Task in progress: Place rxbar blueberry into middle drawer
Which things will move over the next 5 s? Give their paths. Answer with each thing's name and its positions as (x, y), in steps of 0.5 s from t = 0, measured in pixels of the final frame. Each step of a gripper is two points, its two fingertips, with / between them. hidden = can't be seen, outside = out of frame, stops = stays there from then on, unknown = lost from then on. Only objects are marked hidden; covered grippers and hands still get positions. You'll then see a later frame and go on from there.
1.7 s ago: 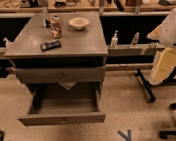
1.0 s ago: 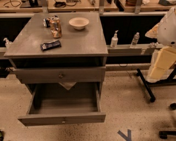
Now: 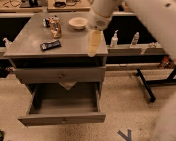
dark blue rxbar blueberry snack bar: (51, 45) (51, 45) (51, 45) (51, 45) (51, 45) (51, 47) (52, 49) stops
robot gripper with yellow fingers: (91, 55)/(88, 24) (73, 55)/(69, 26) (61, 54)/(58, 27) (54, 55)/(51, 29) (54, 56)/(51, 33) (55, 55)/(52, 38) (55, 53)/(52, 43) (56, 50)/(54, 45) (58, 49)/(56, 45) (58, 49)/(57, 45) (56, 50)/(54, 44)

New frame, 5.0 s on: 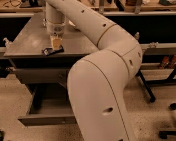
dark blue rxbar blueberry snack bar: (53, 50) (53, 50) (53, 50) (53, 50) (53, 51) (53, 52) (53, 52) (53, 48) (55, 36) (61, 30) (69, 42)
robot gripper with yellow fingers: (56, 50)/(54, 44) (57, 57)/(54, 36) (58, 60)/(55, 36) (59, 62)/(56, 39) (58, 59)/(56, 44) (57, 56)/(56, 48) (57, 55)/(56, 49) (58, 52)/(57, 45) (62, 41)/(60, 34) (67, 37)/(65, 29) (73, 49)/(73, 41)

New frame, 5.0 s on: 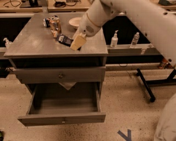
dark blue rxbar blueberry snack bar: (69, 42) (71, 53) (72, 63) (75, 69) (76, 69) (77, 71) (76, 85) (75, 97) (75, 98) stops
robot gripper with yellow fingers: (73, 49)/(73, 41) (74, 60)/(74, 52) (74, 70)/(76, 62) (75, 76)/(78, 68) (76, 76)/(79, 68) (77, 78)/(79, 70) (76, 91)/(78, 83) (75, 103)/(76, 94) (75, 104)/(76, 95) stops

